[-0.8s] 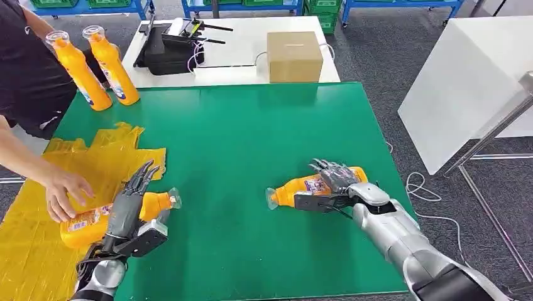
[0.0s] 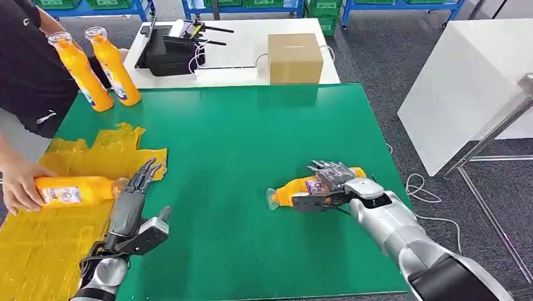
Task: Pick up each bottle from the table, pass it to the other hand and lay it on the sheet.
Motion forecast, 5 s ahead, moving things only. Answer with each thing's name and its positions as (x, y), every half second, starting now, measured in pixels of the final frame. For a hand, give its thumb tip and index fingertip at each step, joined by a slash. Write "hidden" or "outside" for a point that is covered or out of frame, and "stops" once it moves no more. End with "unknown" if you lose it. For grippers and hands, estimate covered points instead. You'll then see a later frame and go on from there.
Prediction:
orange juice bottle: (80, 192) (20, 119) (45, 92) (58, 82) (60, 81) (58, 77) stops
orange juice bottle: (319, 188) (319, 188) (319, 188) (316, 189) (307, 189) (265, 196) (243, 189) (229, 179) (201, 190) (170, 219) (156, 234)
left robot hand: (167, 209)/(160, 165) (166, 213)/(157, 169) (166, 214)/(159, 171) (166, 212)/(160, 168) (145, 215)/(156, 172) (138, 236)/(164, 196) (161, 239)/(178, 199) (190, 237)/(191, 196) (196, 234)/(195, 195) (186, 241)/(183, 198) (181, 248)/(178, 201)
right robot hand: (313, 200)/(308, 167) (335, 198)/(331, 166) (336, 198)/(333, 167) (335, 201)/(335, 171) (328, 203)/(328, 173) (292, 219)/(289, 180) (266, 220)/(270, 179) (245, 216)/(257, 175) (221, 230)/(232, 187) (201, 254)/(206, 212) (193, 265)/(195, 225)
human hand on the left: (56, 175)/(44, 205) (17, 125)/(39, 148) (51, 112)/(65, 122) (68, 106)/(79, 115) outside outside outside outside outside (57, 12)/(70, 22) outside

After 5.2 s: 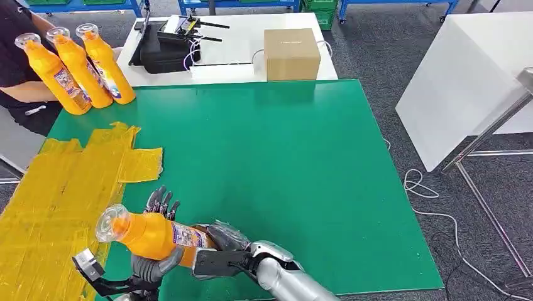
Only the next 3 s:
orange juice bottle: (156, 235) (150, 227) (144, 219) (138, 211) (102, 183) (99, 196) (112, 194)
left robot hand: (181, 249)/(178, 202) (176, 237)/(168, 197) (172, 225)/(158, 193) (167, 214)/(148, 188) (127, 195)/(125, 158) (125, 208)/(123, 174) (133, 214)/(131, 169)
right robot hand: (193, 266)/(196, 225) (203, 267)/(207, 220) (212, 267)/(217, 215) (222, 268)/(228, 210) (259, 240)/(253, 192) (272, 229)/(257, 189) (274, 229)/(258, 189)

